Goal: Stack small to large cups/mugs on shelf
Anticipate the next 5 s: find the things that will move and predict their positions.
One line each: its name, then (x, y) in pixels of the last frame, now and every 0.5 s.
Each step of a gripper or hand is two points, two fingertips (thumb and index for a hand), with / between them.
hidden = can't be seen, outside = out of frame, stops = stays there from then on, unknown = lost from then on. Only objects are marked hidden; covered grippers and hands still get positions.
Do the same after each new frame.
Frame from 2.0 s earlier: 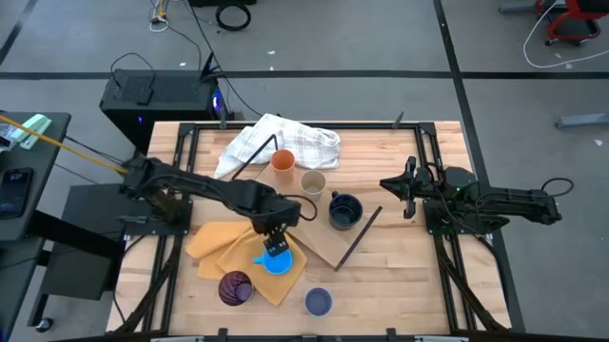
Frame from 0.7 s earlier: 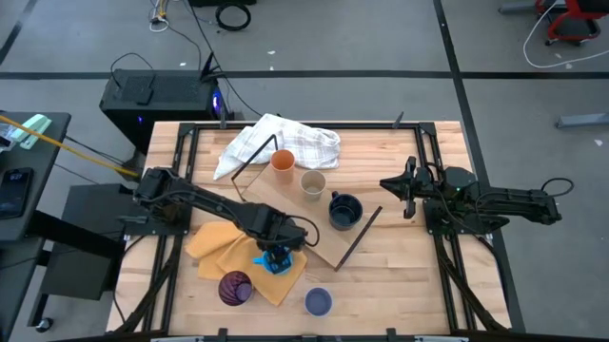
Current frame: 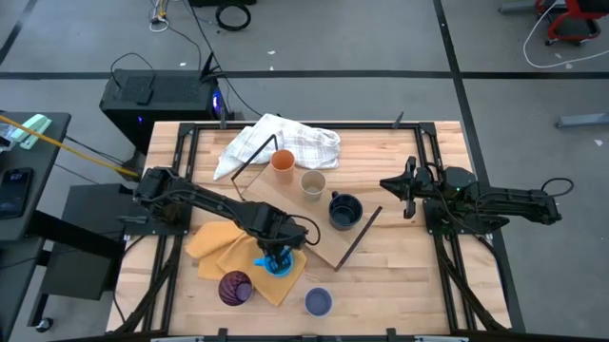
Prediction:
bright blue mug: (277, 261) (284, 257) (301, 245) (318, 232) (318, 227) (309, 227) (311, 229) (315, 229) (318, 232) (319, 237) (320, 237)
robot's left gripper: (274, 249)/(274, 249) (281, 243)/(281, 243) (301, 217)/(301, 217) (310, 219)/(310, 220) (309, 207)/(309, 207) (305, 211)/(306, 212) (306, 215)/(306, 215) (310, 215)/(310, 216) (310, 225)/(311, 225) stops

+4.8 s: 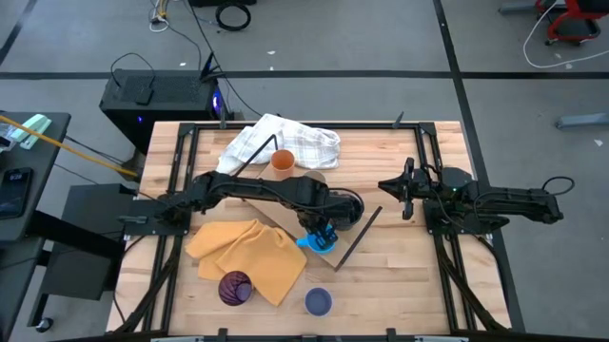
robot's left gripper: (314, 226)/(314, 226) (315, 226)/(315, 227) (315, 227)/(316, 227) (315, 227)/(315, 227) (316, 226)/(316, 227) (317, 226)/(318, 228) (316, 224)/(319, 229) (317, 220)/(320, 225) (319, 221)/(324, 229) (319, 214)/(326, 224) (339, 206)/(339, 221)

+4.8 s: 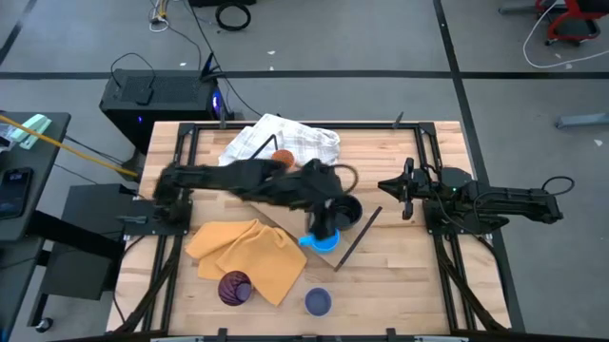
robot's left gripper: (343, 196)/(347, 210) (299, 235)/(297, 249) (300, 240)/(298, 252) (328, 269)/(326, 280) (324, 279)/(326, 288) (314, 287)/(316, 291) (314, 280)/(319, 288) (310, 285)/(317, 296) (313, 286)/(319, 296) (313, 288)/(313, 289) (313, 286)/(313, 287)

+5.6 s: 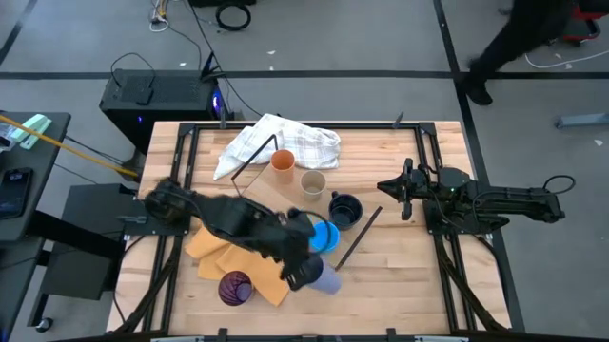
lavender plastic cup: (321, 275) (304, 207) (294, 207) (291, 208) (293, 203) (296, 207) stops
robot's left gripper: (308, 255)/(308, 255) (291, 194)/(291, 195) (286, 192)/(286, 192) (285, 199)/(286, 200) (285, 192)/(285, 192) (287, 199)/(288, 199) stops

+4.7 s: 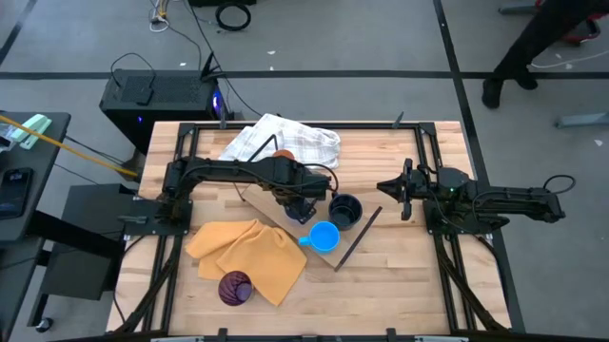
person's hand: outside outside outside outside outside outside outside outside (572, 59)/(576, 66) (502, 54)/(507, 59) (407, 29)/(411, 34)
robot's left gripper: (289, 199)/(291, 200) (288, 198)/(291, 202) (286, 197)/(292, 203) (293, 193)/(300, 201) (321, 204)/(324, 215) (349, 237)/(349, 247) (333, 237)/(334, 245) (265, 233)/(266, 237) (225, 265)/(226, 269) (225, 268)/(230, 278) (232, 264)/(239, 276)

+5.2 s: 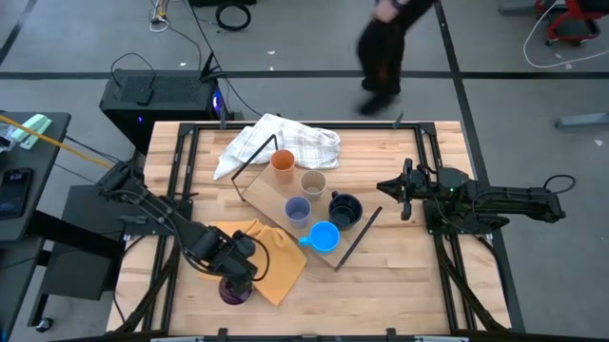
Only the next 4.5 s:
dark purple textured tumbler: (236, 288) (235, 291) (240, 273) (254, 222) (261, 186) (259, 177) (253, 183) (246, 192) (257, 190) (261, 193)
robot's left gripper: (232, 265)/(238, 275) (227, 281)/(227, 281) (239, 259)/(239, 260) (250, 197)/(250, 197) (251, 172)/(251, 172) (250, 164)/(250, 164) (246, 170)/(246, 170) (240, 180)/(240, 181) (254, 177)/(254, 178) (256, 179)/(256, 179)

